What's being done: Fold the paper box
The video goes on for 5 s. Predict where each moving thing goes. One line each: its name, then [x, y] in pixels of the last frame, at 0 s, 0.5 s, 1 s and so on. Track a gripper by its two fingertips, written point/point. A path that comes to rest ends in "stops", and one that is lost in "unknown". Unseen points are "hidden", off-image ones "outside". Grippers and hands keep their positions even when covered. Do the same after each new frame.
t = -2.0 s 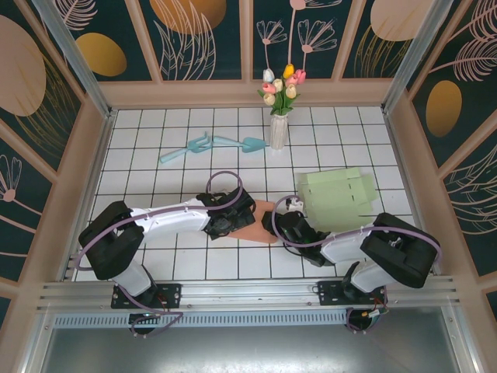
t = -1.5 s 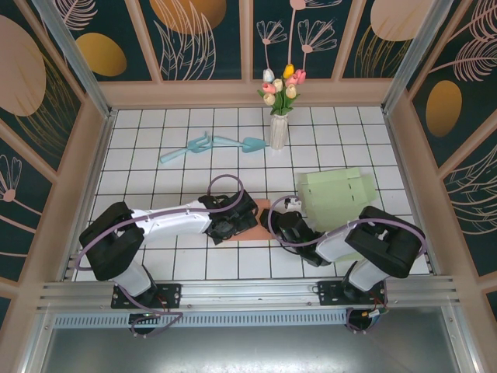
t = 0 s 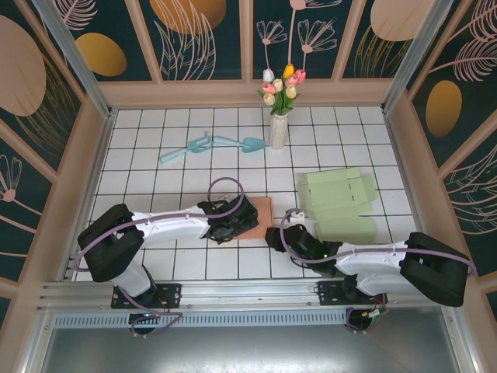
robot's left gripper: [227, 233]/[249, 221] [227, 232]/[249, 221] [226, 232]/[248, 220] [226, 231]/[248, 220] [225, 230]/[247, 219] [225, 229]/[248, 218] [224, 228]/[247, 217] [224, 227]/[247, 216] [223, 225]/[247, 215] [223, 222]/[247, 214] [222, 220]/[247, 211]
robot's right gripper: [269, 230]/[278, 230] [267, 230]/[274, 230] [267, 230]/[273, 230] [268, 229]/[273, 229] [267, 227]/[273, 228] [267, 227]/[274, 227] [266, 225]/[273, 225] [265, 224]/[273, 224] [266, 224]/[274, 223] [266, 221]/[274, 221] [266, 220]/[274, 219]

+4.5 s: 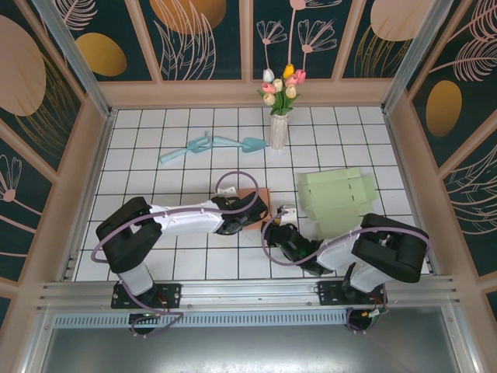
robot's left gripper: [223, 222]/[247, 214] [222, 220]/[247, 211] [223, 217]/[248, 208] [220, 216]/[246, 207] [205, 182]/[230, 177] [225, 190]/[246, 187] [237, 196]/[256, 192] [221, 193]/[243, 185] [218, 218]/[239, 211] [227, 220]/[246, 214] [215, 209]/[236, 199]
robot's right gripper: [266, 221]/[274, 221] [266, 220]/[274, 219] [268, 211]/[275, 211] [276, 212]/[283, 212] [275, 205]/[275, 205] [270, 203]/[270, 203] [268, 199]/[268, 199] [275, 198]/[275, 198] [272, 231]/[272, 231] [255, 235]/[255, 235] [251, 231]/[254, 231]

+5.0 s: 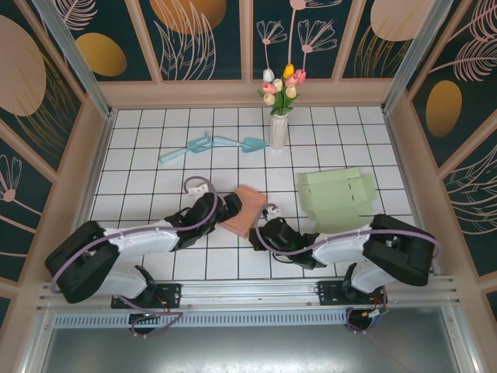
orange paper box: [244, 211] [244, 210] [245, 210] [232, 202] [217, 193] [202, 183] [200, 183] stops
light green paper box blank: [342, 212] [342, 212] [342, 212] [342, 212] [342, 212] [342, 212] [342, 212] [342, 212] [342, 212] [333, 211] [324, 209]
robot's left gripper: [215, 210]/[236, 200] [213, 225]/[233, 216] [221, 226]/[240, 216] [218, 214]/[237, 202] [203, 175]/[222, 161] [176, 177]/[195, 163] [165, 171]/[185, 157] [171, 170]/[192, 159] [174, 205]/[195, 197] [177, 204]/[198, 197] [180, 207]/[199, 200]
robot's right gripper: [251, 232]/[254, 232] [256, 195]/[272, 192] [255, 196]/[269, 192] [255, 191]/[262, 189] [244, 186]/[251, 186] [219, 182]/[225, 182] [220, 182]/[229, 181] [270, 178]/[287, 177] [296, 192]/[312, 192] [291, 192]/[292, 192] [250, 188]/[257, 187]

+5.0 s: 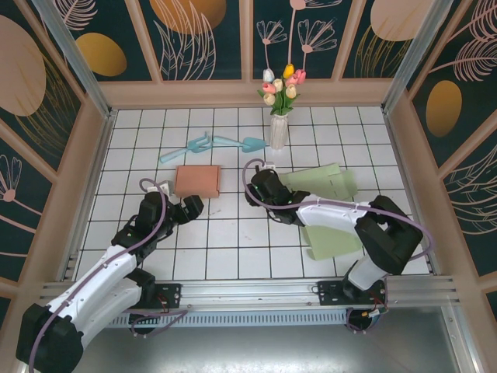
light green paper box blank: [324, 209] [325, 209] [325, 208] [320, 207] [309, 209] [296, 212] [284, 215] [282, 215] [277, 210] [271, 213] [266, 218]
robot's left gripper: [180, 207]/[199, 200] [184, 208]/[204, 201] [184, 206]/[204, 200] [183, 206]/[203, 199] [183, 206]/[204, 199] [190, 206]/[208, 199] [208, 210]/[228, 206] [238, 191]/[258, 188] [240, 186]/[241, 186] [228, 188]/[228, 188] [229, 190]/[229, 191]
robot's right gripper: [250, 188]/[257, 187] [283, 181]/[299, 181] [281, 191]/[285, 191] [266, 195]/[277, 193] [270, 197]/[280, 195] [254, 190]/[254, 190] [256, 176]/[269, 177] [295, 188]/[309, 188] [286, 176]/[301, 173] [281, 183]/[287, 168] [283, 192]/[285, 179]

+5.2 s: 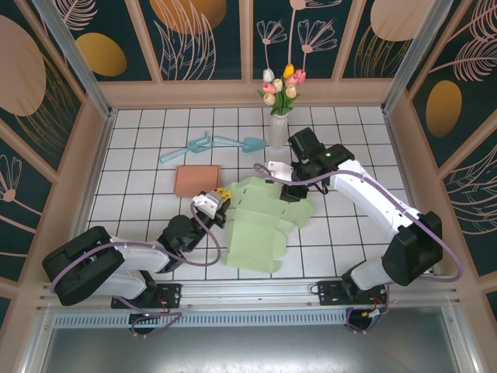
light green paper box blank: [263, 220] [268, 215] [272, 211] [276, 209] [277, 207] [278, 207] [278, 206] [276, 206] [278, 218] [286, 230] [283, 226]
robot's left gripper: [229, 190]/[230, 190] [228, 188]/[229, 189] [236, 172]/[241, 172] [246, 174]/[249, 174] [259, 179]/[260, 179] [252, 188]/[255, 188] [234, 184]/[238, 183] [243, 189]/[246, 188] [229, 198]/[234, 198] [217, 207]/[227, 209] [224, 214]/[235, 219]
robot's right gripper: [282, 195]/[283, 184] [285, 191]/[285, 191] [294, 182]/[294, 182] [296, 184]/[296, 184] [297, 184]/[297, 184] [302, 185]/[302, 185] [300, 188]/[300, 187] [295, 188]/[295, 188] [298, 189]/[298, 189] [290, 195]/[290, 194] [283, 190]/[283, 190]

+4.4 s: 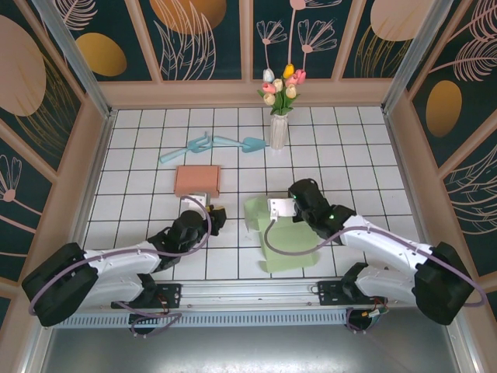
light green paper box blank: [287, 231] [283, 227] [280, 222] [280, 220] [280, 219] [281, 218] [279, 217] [276, 216] [274, 217] [272, 218] [270, 219]
robot's left gripper: [213, 206]/[223, 208] [224, 213]/[235, 218] [226, 211]/[237, 217] [231, 211]/[241, 217] [244, 212]/[251, 216] [246, 210]/[253, 214] [249, 208]/[257, 212] [245, 204]/[253, 207] [240, 203]/[250, 208] [240, 205]/[248, 208] [230, 206]/[237, 209]
robot's right gripper: [291, 194]/[291, 193] [283, 188]/[283, 188] [283, 191]/[283, 191] [283, 189]/[283, 189] [284, 188]/[284, 188] [285, 187]/[285, 187] [283, 187]/[283, 187] [280, 190]/[280, 190] [278, 191]/[278, 191] [276, 191]/[276, 191] [273, 193]/[273, 193]

